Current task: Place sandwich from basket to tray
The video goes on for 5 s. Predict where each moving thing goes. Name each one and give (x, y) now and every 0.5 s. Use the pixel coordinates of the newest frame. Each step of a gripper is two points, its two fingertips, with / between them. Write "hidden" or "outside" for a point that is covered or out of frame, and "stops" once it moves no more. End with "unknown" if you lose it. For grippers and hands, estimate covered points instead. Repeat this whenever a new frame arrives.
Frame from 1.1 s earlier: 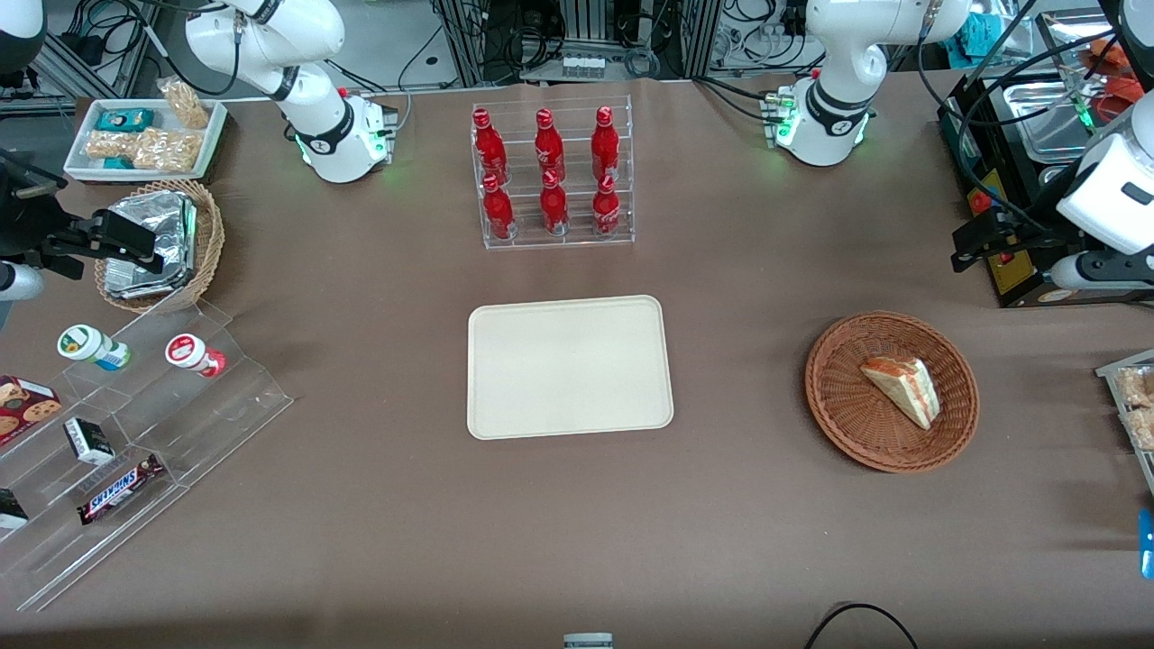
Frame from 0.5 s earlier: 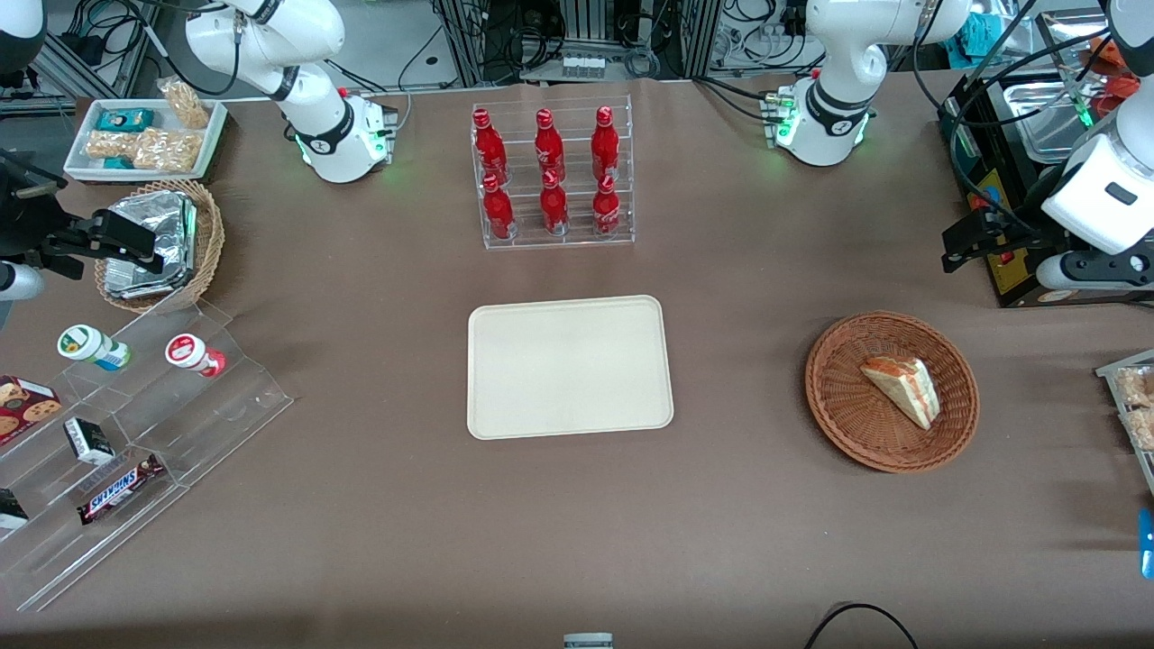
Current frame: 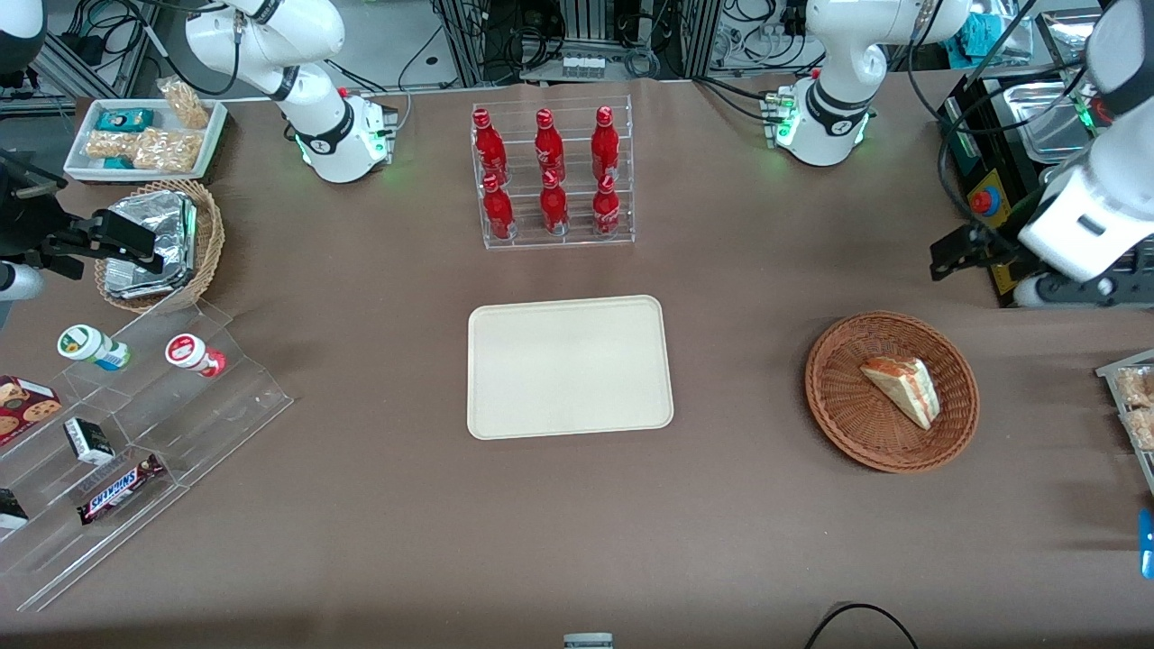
triangular sandwich: (903, 388) (903, 388) (903, 388) (902, 386) (898, 384) (800, 381) (695, 378) (607, 364) (569, 359) stops
gripper: (935, 275)/(1007, 274) (905, 339)/(961, 334) (912, 366)/(960, 352) (904, 399)/(929, 363) (895, 386)/(906, 368) (859, 367)/(867, 365) (707, 357)/(715, 356) (596, 340)/(603, 338) (563, 341)/(570, 340) (545, 346)/(578, 340) (583, 314)/(638, 304)

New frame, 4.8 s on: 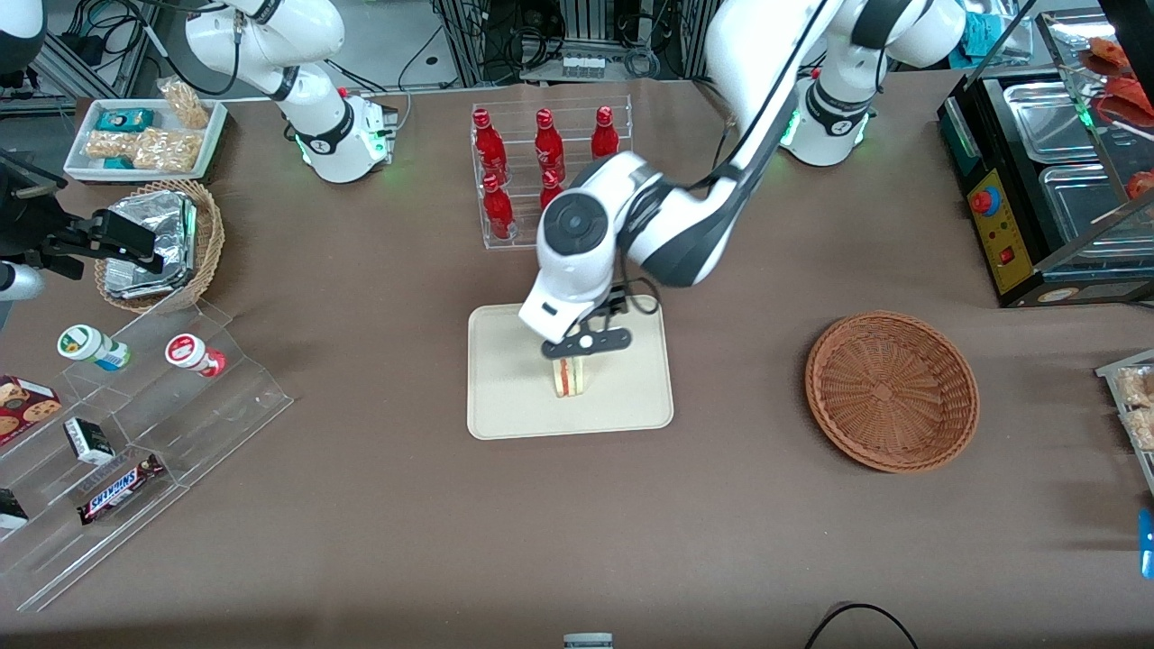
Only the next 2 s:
gripper: (552, 326)/(604, 318) (664, 325)/(720, 316) (780, 314)/(841, 313) (876, 277)/(942, 284) (910, 268)/(982, 274)

